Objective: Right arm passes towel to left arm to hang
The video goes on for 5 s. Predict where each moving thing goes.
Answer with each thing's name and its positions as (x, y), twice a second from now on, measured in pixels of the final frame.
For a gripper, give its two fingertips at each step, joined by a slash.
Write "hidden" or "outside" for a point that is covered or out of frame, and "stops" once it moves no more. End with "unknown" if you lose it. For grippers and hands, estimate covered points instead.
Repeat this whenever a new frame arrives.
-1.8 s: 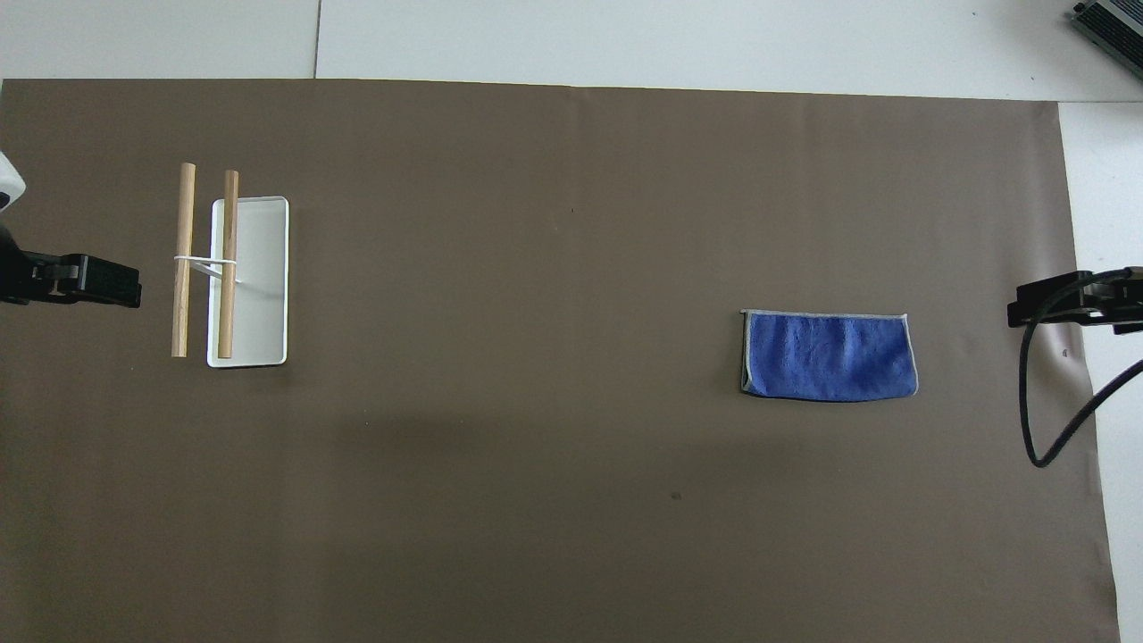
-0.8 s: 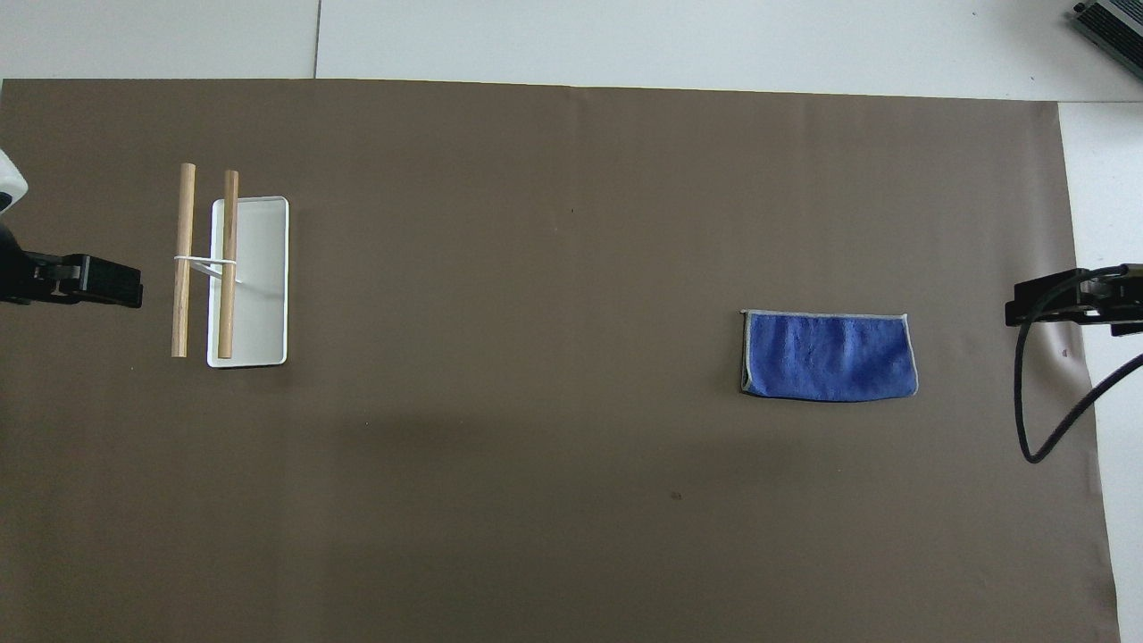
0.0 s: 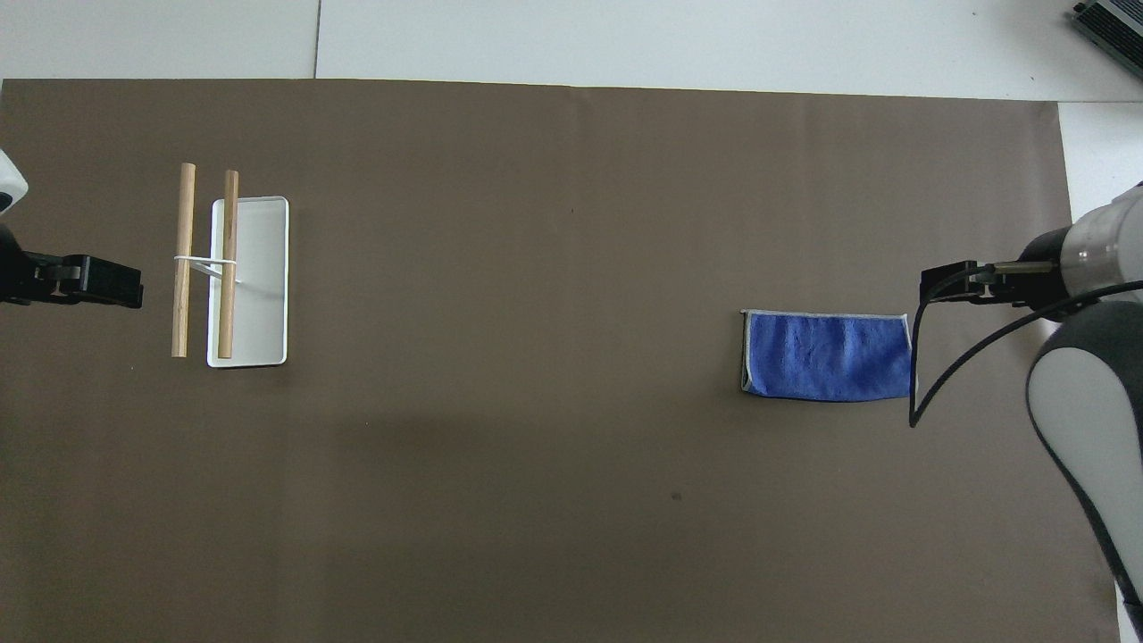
blue towel: (829, 355) (829, 355) (829, 355) (829, 355) (827, 352) (819, 340) (789, 315) (714, 265) (581, 220) (488, 223) (465, 229)
robot's left gripper: (132, 296)/(28, 294) (132, 301)/(29, 303) (131, 301)/(27, 305) (129, 288)/(28, 317) (126, 279)/(30, 325) (123, 274)/(32, 327) (140, 273)/(54, 328) (173, 242)/(122, 320) (207, 210)/(199, 300) (291, 190)/(306, 279) (339, 192)/(355, 275)
robot's right gripper: (973, 298)/(893, 297) (901, 323)/(835, 324) (869, 335)/(807, 339) (856, 336)/(796, 343) (846, 339)/(800, 344) (816, 324)/(812, 325) (795, 287)/(791, 286) (727, 238)/(724, 236) (602, 220)/(600, 217) (508, 224)/(506, 221) (481, 231)/(479, 228)

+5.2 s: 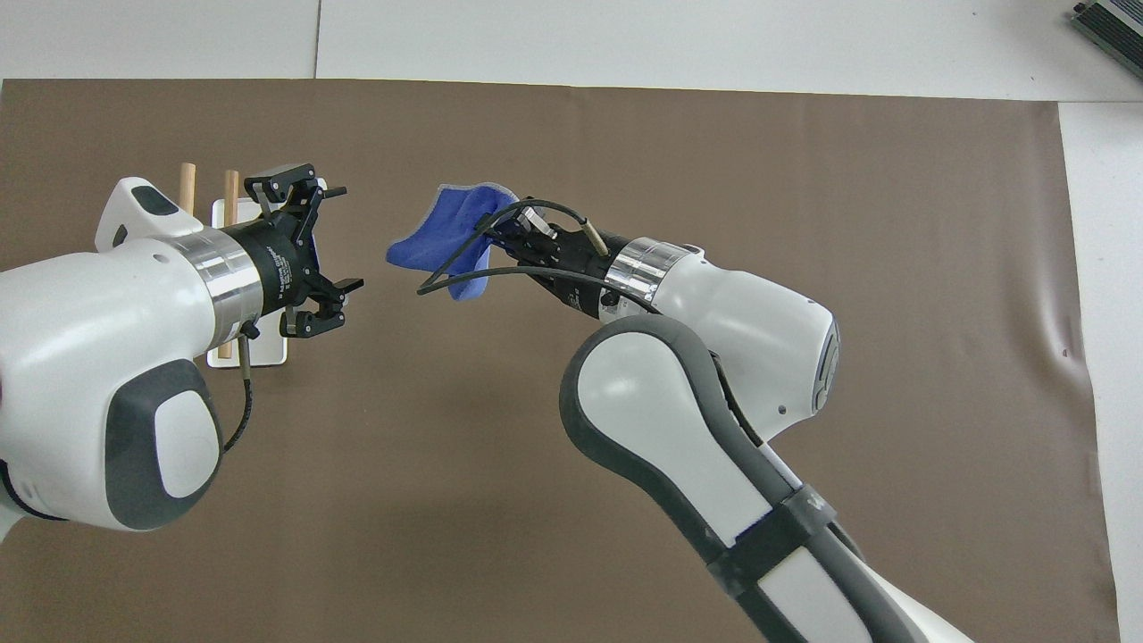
blue towel: (454, 232) (434, 248) (434, 250) (434, 251) (435, 252) (449, 266) (439, 272) (297, 248) (267, 246) (229, 245) (209, 245)
robot's left gripper: (358, 190)/(376, 272) (369, 189)/(388, 269) (376, 193)/(389, 266) (388, 221)/(392, 244) (390, 232)/(390, 234) (388, 233)/(388, 235) (370, 225)/(370, 227) (257, 194)/(257, 197) (205, 196)/(206, 198) (134, 201)/(134, 203) (100, 219)/(100, 221)
robot's right gripper: (471, 238)/(469, 235) (466, 241)/(463, 238) (467, 242)/(464, 239) (461, 247)/(458, 244) (461, 247)/(458, 244) (474, 247)/(462, 234) (596, 214)/(548, 190) (748, 180)/(687, 183) (850, 185)/(785, 200) (950, 202)/(871, 205) (1048, 257)/(959, 241)

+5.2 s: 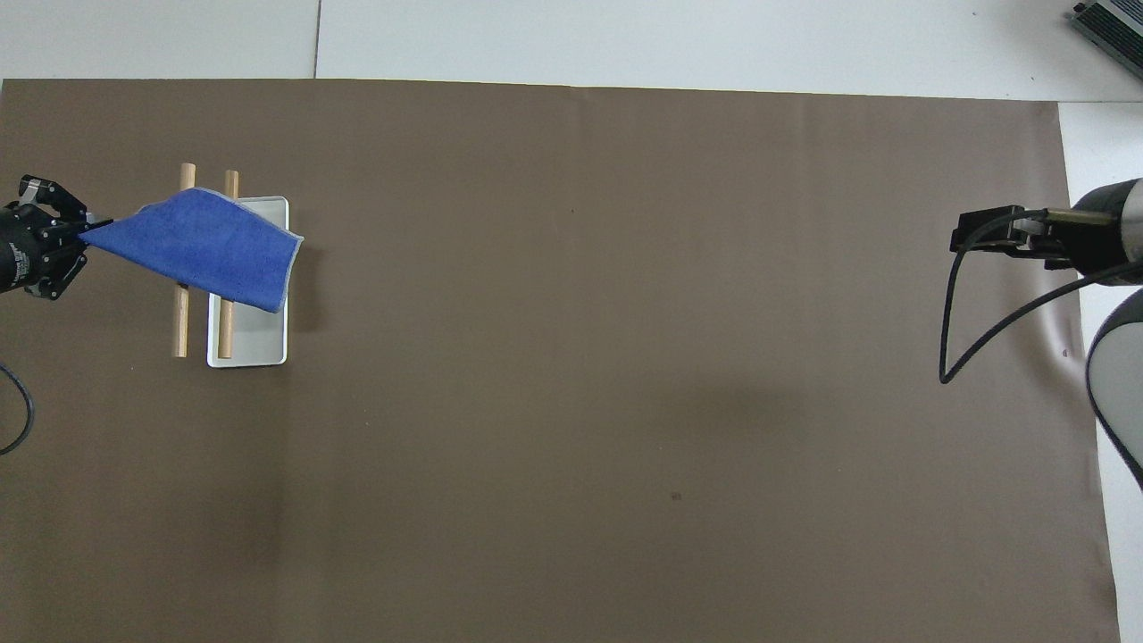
robot's left gripper: (90, 227)/(90, 229) (102, 233)/(99, 249) (97, 213)/(87, 275) (112, 255)/(68, 300) (102, 264)/(41, 297) (126, 275)/(56, 296) (117, 284)/(36, 304) (119, 241)/(18, 268) (118, 236)/(18, 262) (111, 240)/(8, 257) (109, 243)/(4, 254)
robot's right gripper: (1072, 281)/(980, 262) outside/(1051, 274) (1135, 301)/(1035, 288) (1126, 304)/(1026, 293) (1126, 306)/(1026, 294) (1130, 308)/(1030, 295) (1128, 307)/(1028, 295) (1123, 306)/(1021, 296) (1123, 306)/(1021, 296) (1122, 308)/(1020, 295) (1114, 308)/(1014, 294)

